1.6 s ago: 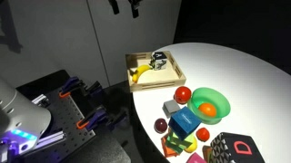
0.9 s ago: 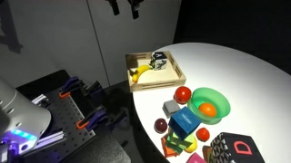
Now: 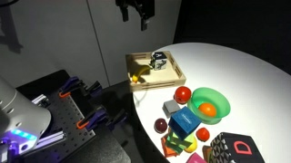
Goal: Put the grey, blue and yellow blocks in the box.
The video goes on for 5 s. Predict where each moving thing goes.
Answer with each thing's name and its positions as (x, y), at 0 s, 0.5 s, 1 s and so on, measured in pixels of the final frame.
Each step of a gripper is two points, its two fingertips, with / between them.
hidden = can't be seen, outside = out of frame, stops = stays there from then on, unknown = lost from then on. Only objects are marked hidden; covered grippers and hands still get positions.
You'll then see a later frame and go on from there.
gripper: (142, 30)/(126, 22) (148, 43)/(131, 33) (152, 58)/(136, 46) (159, 67)/(144, 55) (163, 68)/(147, 57) (162, 71)/(146, 59) (162, 86)/(148, 73) (168, 97)/(155, 83) (172, 106)/(160, 91) (173, 109)/(162, 95) (175, 115)/(164, 100)

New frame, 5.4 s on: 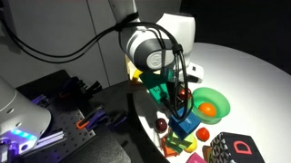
grey block: (171, 109) (171, 109) (170, 107) (170, 96) (170, 86) (166, 74) (162, 67) (159, 68) (156, 74) (152, 74) (146, 74)
gripper: (176, 116)/(164, 102) (175, 117)/(164, 103) (171, 114)/(164, 105) (173, 103)/(166, 95) (172, 90)/(165, 82) (168, 76)/(160, 70) (164, 69)/(157, 64) (160, 70)/(154, 66) (158, 76)/(151, 71) (159, 77)/(149, 69) (159, 78)/(149, 69)

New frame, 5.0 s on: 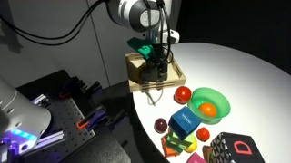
gripper: (159, 78)/(149, 69) (162, 78)/(152, 68) (167, 78)/(157, 67) (170, 81)/(158, 68) (181, 85)/(165, 72) (193, 94)/(172, 79) (200, 105)/(175, 87) (203, 113)/(176, 94) (203, 120)/(174, 100) (207, 124)/(174, 104) (207, 126)/(173, 106)

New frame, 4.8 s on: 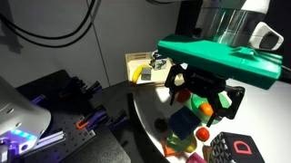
blue block: (185, 123) (185, 123) (185, 123) (185, 123) (185, 123) (184, 122) (185, 121) (182, 114) (180, 104) (177, 92) (173, 81)
gripper: (207, 125)/(173, 106) (207, 126)/(173, 106) (204, 128)/(171, 108) (202, 129)/(170, 109) (200, 131)/(168, 111) (194, 132)/(170, 116) (192, 130)/(173, 117) (190, 121)/(171, 110) (190, 111)/(172, 102) (186, 97)/(170, 89) (179, 83)/(165, 76)

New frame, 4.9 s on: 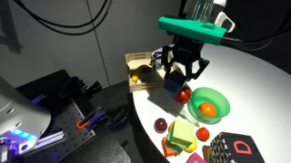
blue block: (175, 83) (168, 76) (162, 68) (158, 69) (157, 70) (158, 73) (159, 77) stops
gripper: (181, 87)/(166, 80) (173, 75)/(161, 70) (167, 71)/(156, 66) (162, 71)/(153, 67) (160, 72)/(151, 68) (163, 73)/(154, 68) (168, 74)/(154, 67) (173, 79)/(159, 72) (181, 89)/(166, 80) (190, 101)/(171, 91) (197, 111)/(173, 101)

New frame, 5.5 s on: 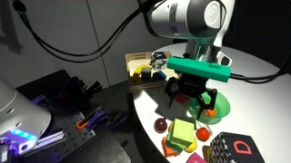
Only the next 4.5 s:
yellow block: (182, 134) (182, 134) (182, 134) (183, 131) (184, 129) (183, 124) (178, 104) (172, 85) (167, 71) (160, 65)
gripper: (197, 119)/(172, 108) (197, 125)/(170, 113) (199, 132)/(170, 119) (199, 139)/(169, 124) (192, 139)/(174, 130) (196, 130)/(178, 122) (186, 108)/(172, 102) (180, 88)/(167, 83) (173, 74)/(163, 70) (165, 68)/(156, 64)

